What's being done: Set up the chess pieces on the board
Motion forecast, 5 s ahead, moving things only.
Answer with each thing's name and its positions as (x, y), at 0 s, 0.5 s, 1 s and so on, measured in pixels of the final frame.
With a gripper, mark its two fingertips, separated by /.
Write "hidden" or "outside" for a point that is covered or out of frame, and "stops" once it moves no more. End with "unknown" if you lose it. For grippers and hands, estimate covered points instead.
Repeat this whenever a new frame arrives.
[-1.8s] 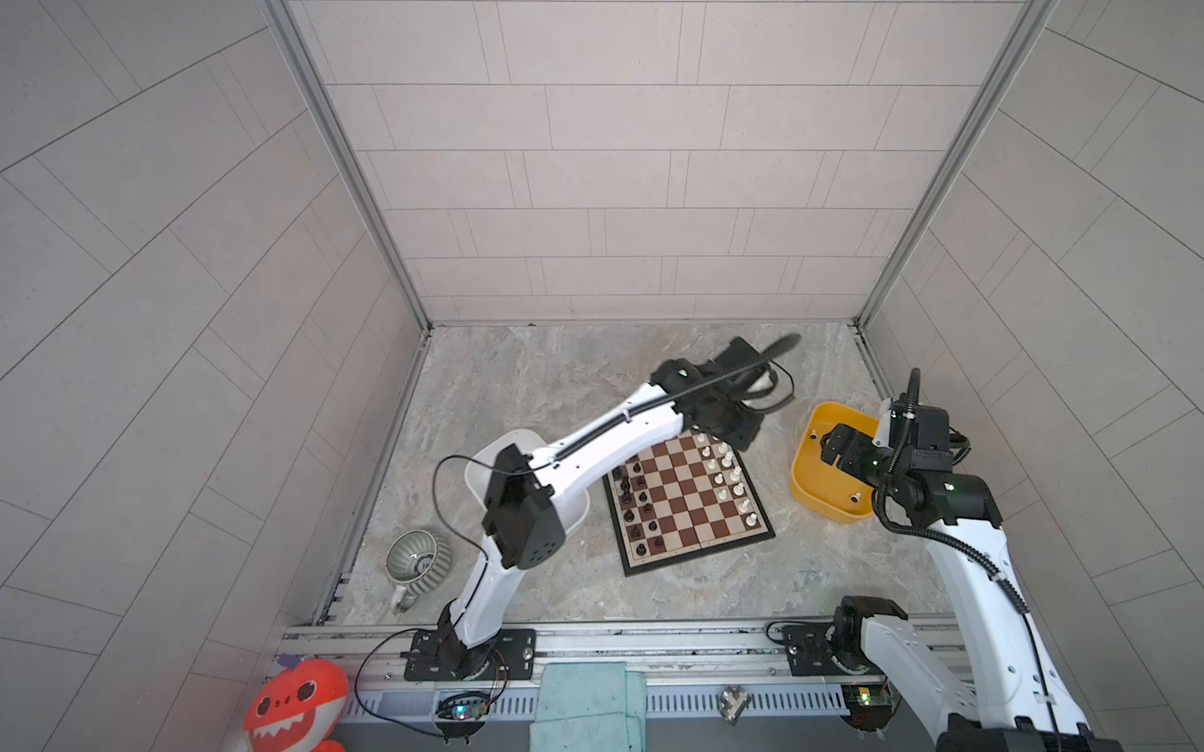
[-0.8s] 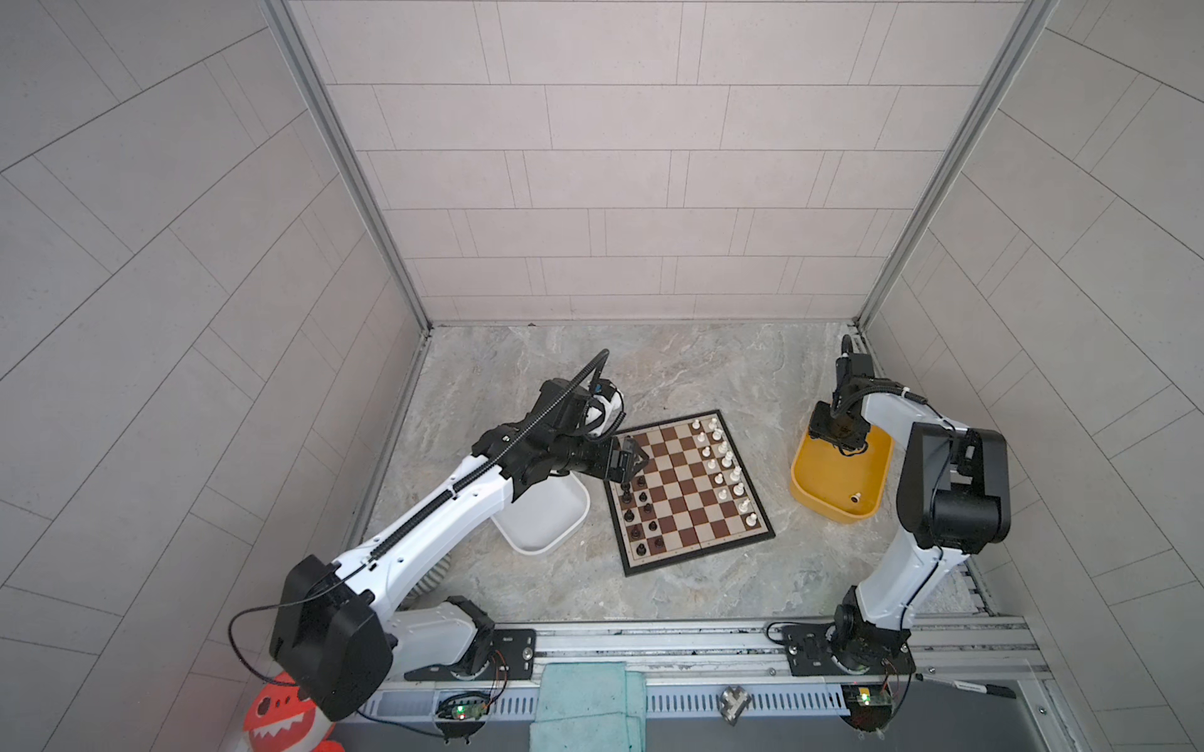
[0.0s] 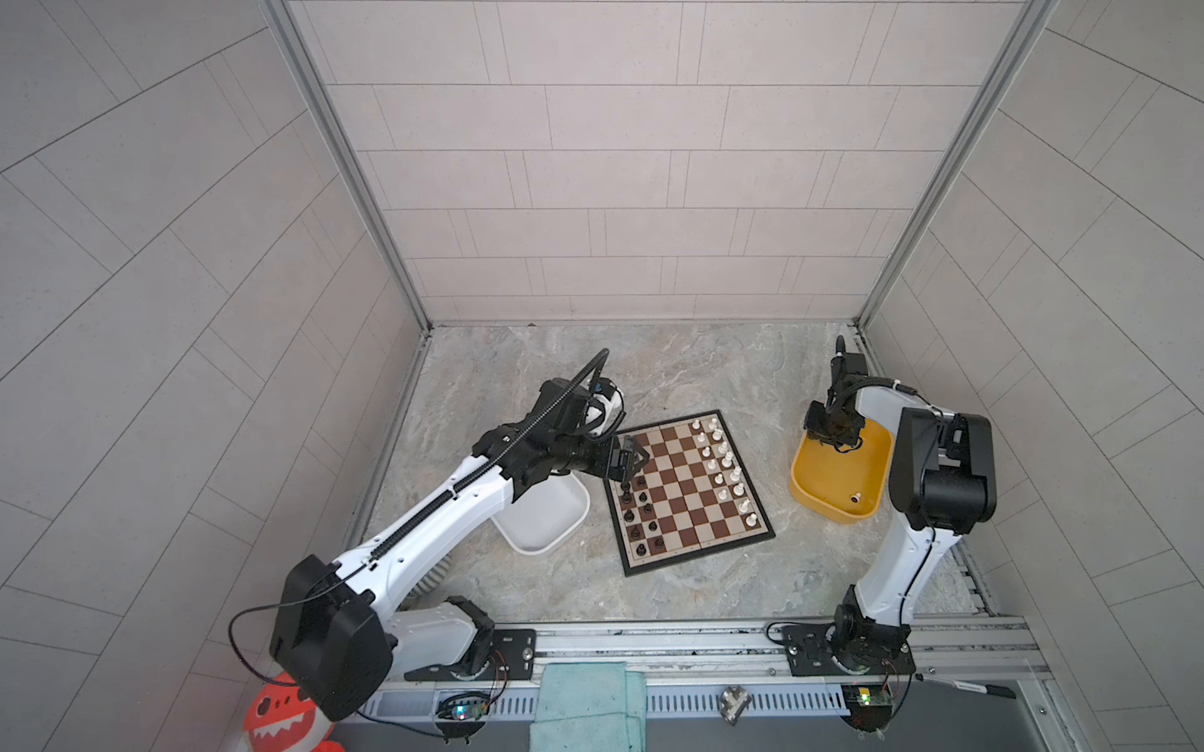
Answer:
left gripper: (638, 472)/(647, 457) (638, 472)/(647, 457) (638, 472)/(647, 457) (638, 472)/(647, 457) (638, 472)/(647, 457) (638, 472)/(647, 457) (655, 434)/(661, 425) (654, 418)/(658, 412) (674, 448)/(678, 440) (677, 449)/(681, 443) (688, 446)/(690, 441)
right gripper: (807, 436)/(809, 427) (807, 434)/(809, 427) (809, 427)/(811, 421) (805, 429)/(807, 423) (805, 430)/(807, 425) (805, 432)/(807, 427) (764, 402)/(763, 395) (678, 440)/(678, 433) (672, 442)/(674, 434) (673, 445)/(675, 434) (726, 441)/(713, 417)

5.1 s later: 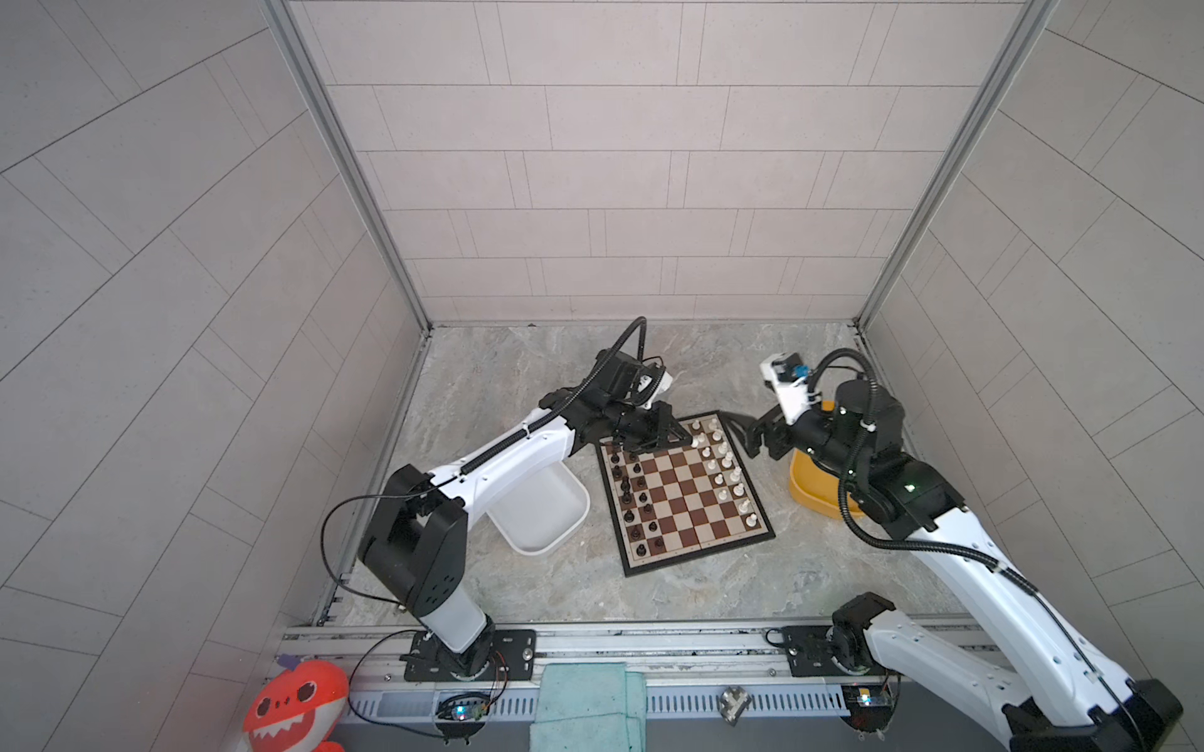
yellow plastic bin: (837, 461) (837, 461) (837, 461) (837, 461) (837, 461) (837, 461) (837, 461) (847, 464) (834, 449) (821, 434) (813, 427)
white chess pawn: (696, 442) hidden hidden hidden hidden (726, 508) stops
left gripper: (690, 446)/(692, 440) (720, 506)/(726, 502) (724, 511)/(730, 508) (724, 511)/(731, 508) (724, 511)/(732, 508) (732, 491)/(739, 485) (626, 500)/(636, 489) stops
right gripper: (737, 440)/(720, 414) (818, 462)/(815, 434) (811, 468)/(807, 440) (812, 469)/(809, 441) (813, 470)/(810, 442) (818, 461)/(818, 438) (822, 449)/(828, 438) (862, 457)/(865, 446) (840, 433)/(844, 422) (818, 409)/(823, 398) (807, 410)/(812, 398)

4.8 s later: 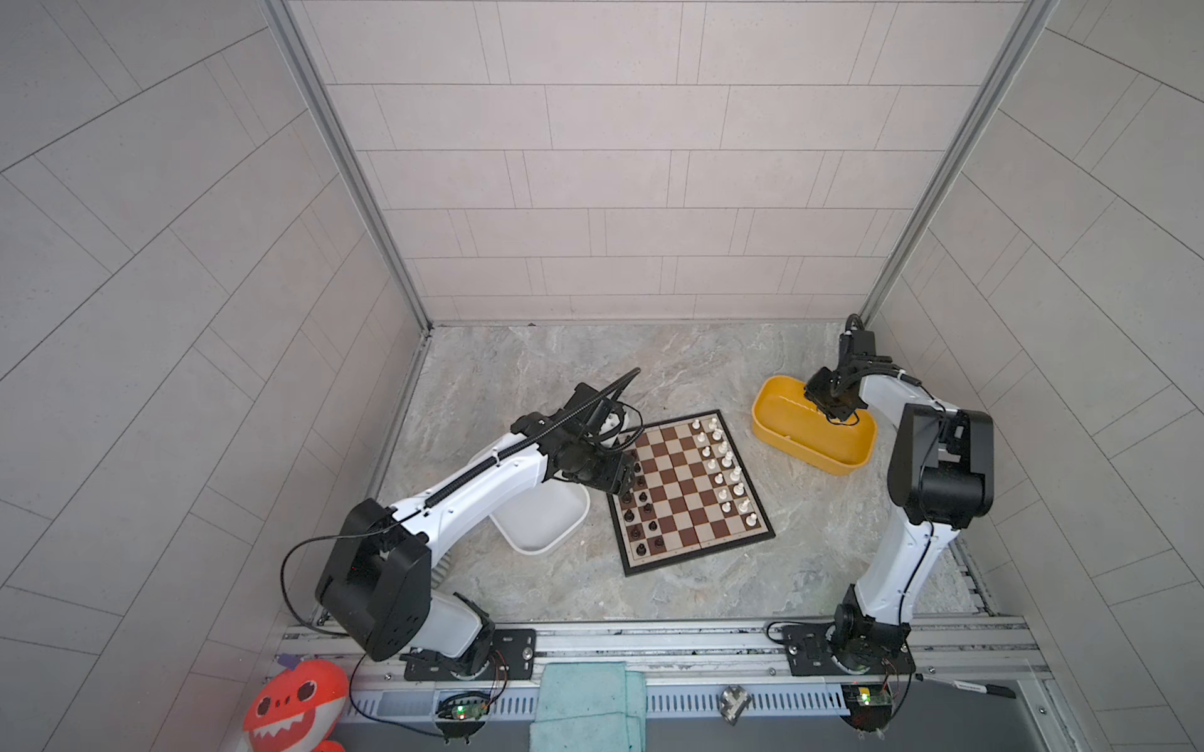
yellow plastic bin: (813, 425) (813, 431) (811, 443) (796, 455) stops
white chess pawn: hidden hidden hidden (760, 449) (760, 447) hidden hidden hidden (777, 429) hidden hidden
left gripper: (628, 494)/(638, 483) (629, 494)/(639, 483) (630, 494)/(640, 483) (631, 494)/(640, 483) (634, 494)/(644, 483) (637, 492)/(646, 481) (640, 487)/(649, 476) (645, 474)/(655, 462) (715, 470)/(726, 453) (738, 448)/(747, 433) (754, 432)/(762, 421)
right gripper: (805, 395)/(811, 384) (810, 432)/(813, 420) (791, 455)/(793, 442) (757, 445)/(761, 434) (761, 443)/(765, 433) (757, 447)/(761, 437) (754, 449)/(758, 442) (762, 446)/(764, 440) (779, 429)/(779, 421) (767, 423)/(767, 415) (758, 417)/(758, 410)

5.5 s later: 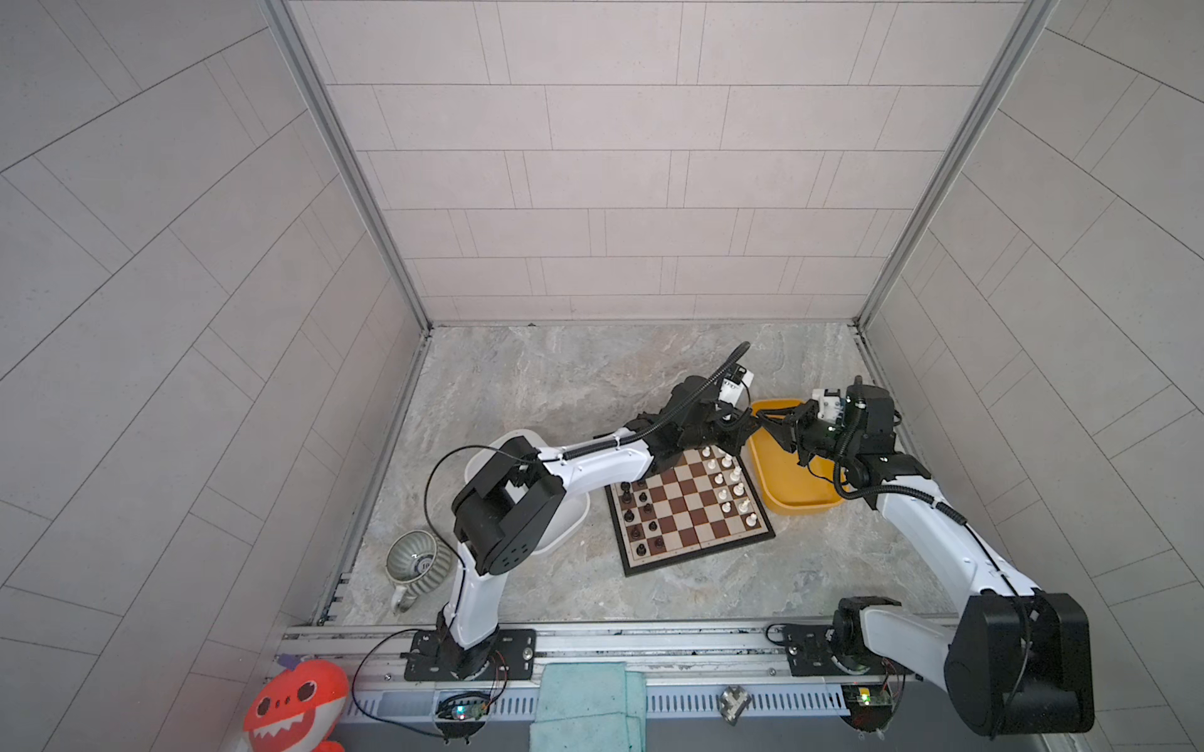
left gripper: (754, 427)/(760, 419) (717, 462)/(722, 455) (726, 508)/(732, 502) (730, 526)/(736, 521) (732, 526)/(737, 523) (731, 526)/(738, 523) (729, 518)/(738, 513) (723, 476)/(734, 468) (590, 411)/(600, 397) (472, 429)/(492, 422) (443, 443)/(469, 440)
right gripper: (756, 421)/(758, 412) (773, 427)/(756, 399) (797, 452)/(788, 425) (813, 468)/(807, 440) (815, 470)/(809, 442) (815, 470)/(809, 442) (816, 468)/(810, 439) (823, 457)/(817, 428) (806, 460)/(809, 430) (793, 466)/(801, 435) (786, 456)/(795, 424)

